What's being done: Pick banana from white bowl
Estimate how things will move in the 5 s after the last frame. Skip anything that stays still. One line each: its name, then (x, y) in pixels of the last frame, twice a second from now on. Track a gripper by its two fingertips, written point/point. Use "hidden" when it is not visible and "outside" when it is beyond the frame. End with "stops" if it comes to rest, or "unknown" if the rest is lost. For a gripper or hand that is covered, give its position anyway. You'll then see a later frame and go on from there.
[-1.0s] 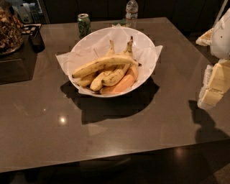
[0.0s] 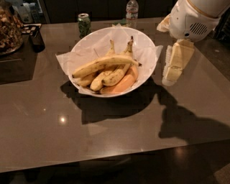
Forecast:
white robot gripper: (167, 84)/(158, 29) (158, 79)/(147, 26) (141, 69)/(126, 18) (127, 63)/(110, 14) (123, 65)/(105, 18) (124, 69)/(110, 26) (124, 74)/(112, 36) (119, 71)/(110, 44) (115, 65)/(109, 53) (114, 64)/(109, 53) (114, 64)/(110, 53)

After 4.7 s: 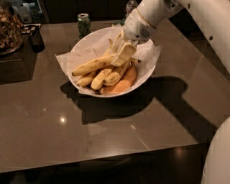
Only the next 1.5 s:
long yellow banana: (104, 61) (104, 61) (110, 56) (120, 52)
white robot gripper: (114, 64)/(110, 53) (114, 63)/(110, 53) (120, 58)/(115, 45) (132, 55)/(127, 40)

